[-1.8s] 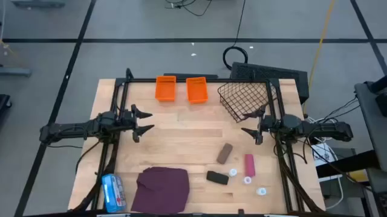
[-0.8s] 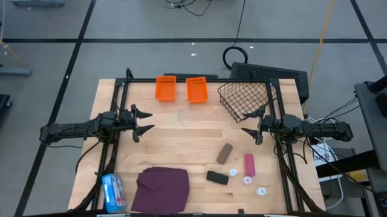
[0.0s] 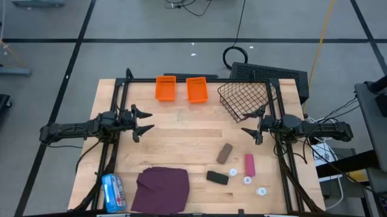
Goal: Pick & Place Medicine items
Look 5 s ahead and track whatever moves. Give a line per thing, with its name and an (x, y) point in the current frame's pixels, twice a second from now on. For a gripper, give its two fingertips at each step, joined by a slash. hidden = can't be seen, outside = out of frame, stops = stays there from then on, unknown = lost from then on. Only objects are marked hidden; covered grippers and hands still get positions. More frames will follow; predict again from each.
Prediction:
robot's right gripper: (241, 128)/(242, 117) (241, 128)/(242, 117) (241, 128)/(242, 117) (241, 128)/(242, 117) (241, 128)/(242, 117) (245, 126)/(244, 116) (252, 115)/(249, 108) (254, 121)/(248, 115) (246, 167)/(241, 154) (266, 193)/(268, 180) (263, 193)/(264, 180)

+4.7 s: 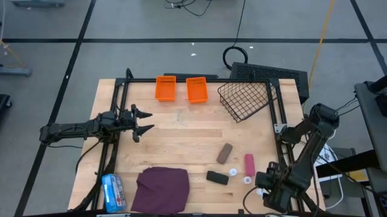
white medicine bottle: (261, 192) hidden hidden hidden hidden (218, 164) (211, 139) hidden hidden hidden hidden
robot's right gripper: (264, 193)/(266, 180) (262, 196)/(263, 183) (261, 195)/(262, 183) (261, 192)/(262, 186) (256, 200)/(256, 195) (224, 173)/(224, 169) (209, 135)/(209, 130) (212, 133)/(212, 129) (205, 136)/(205, 132) (210, 137)/(209, 133) (208, 138)/(208, 132)

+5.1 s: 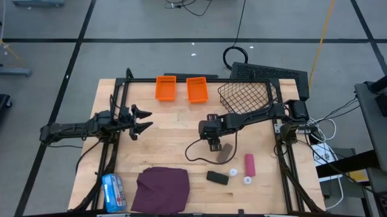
robot's left gripper: (153, 114)/(153, 123) (156, 120)/(157, 129) (173, 130)/(174, 140) (201, 129)/(203, 140) (210, 129)/(212, 140) (210, 130)/(211, 141) (210, 131)/(211, 141) (211, 132)/(212, 140) (209, 130)/(210, 135) (190, 93)/(192, 98) (170, 69)/(174, 72)
robot's right gripper: (208, 138)/(207, 132) (209, 132)/(209, 123) (213, 140)/(212, 131) (225, 134)/(224, 125) (232, 132)/(230, 123) (232, 132)/(230, 123) (232, 132)/(230, 123) (232, 132)/(230, 123) (232, 132)/(230, 123) (235, 131)/(233, 121) (235, 130)/(233, 121)

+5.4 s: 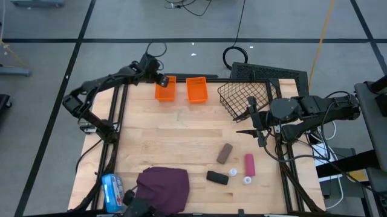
pink bandage roll: (250, 165) (250, 165) (250, 165) (250, 165) (250, 165) (250, 165) (250, 165) (250, 165) (249, 164) (244, 157) (244, 157)
robot's left gripper: (160, 77)/(164, 79) (159, 78)/(163, 80) (160, 82)/(164, 83) (159, 82)/(166, 84) (158, 75)/(166, 78) (168, 77)/(174, 82) (172, 83)/(177, 89) (175, 86)/(180, 92) (176, 87)/(181, 94) (178, 88)/(183, 95) (180, 88)/(185, 95)
robot's right gripper: (235, 130)/(233, 121) (235, 130)/(233, 121) (235, 130)/(233, 121) (235, 130)/(233, 121) (241, 138)/(238, 129) (248, 165)/(246, 157) (262, 182)/(261, 177) (257, 188)/(256, 184) (249, 182)/(248, 173) (245, 180)/(243, 172) (242, 181)/(240, 173)

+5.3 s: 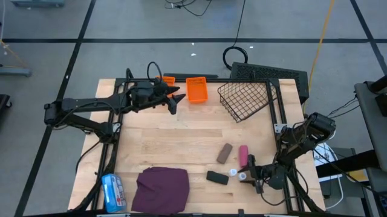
small white medicine bottle: (242, 177) (244, 173) (240, 161) (233, 149) (231, 144) (231, 144) (230, 144) (229, 138) hidden hidden hidden
robot's left gripper: (180, 87)/(186, 94) (188, 98)/(191, 106) (215, 124)/(216, 135) (226, 135)/(227, 145) (229, 135)/(230, 146) (231, 136)/(231, 146) (230, 135)/(231, 146) (231, 138)/(231, 143) (214, 104)/(216, 109) (169, 82)/(173, 84) (160, 85)/(164, 86)
robot's right gripper: (240, 182)/(238, 174) (241, 180)/(240, 175) (237, 164)/(236, 159) (229, 149)/(229, 144) (226, 147)/(226, 142) (224, 146)/(225, 142) (223, 145)/(224, 141) (224, 146)/(224, 141) (224, 151)/(224, 142) (223, 149)/(224, 140) (223, 146)/(224, 138)

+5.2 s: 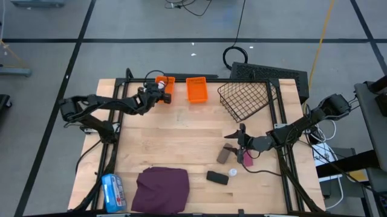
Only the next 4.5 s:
robot's left gripper: (159, 87)/(164, 89) (157, 91)/(162, 91) (156, 91)/(164, 92) (158, 89)/(167, 90) (157, 81)/(165, 82) (162, 84)/(170, 88) (161, 95)/(169, 99) (161, 110)/(168, 112) (166, 105)/(174, 106) (173, 98)/(181, 100)
robot's right gripper: (223, 146)/(224, 138) (223, 146)/(224, 138) (223, 146)/(224, 138) (223, 146)/(224, 138) (224, 154)/(223, 146) (238, 168)/(237, 159) (245, 178)/(244, 170) (244, 177)/(243, 168) (244, 177)/(243, 168) (247, 181)/(245, 173)

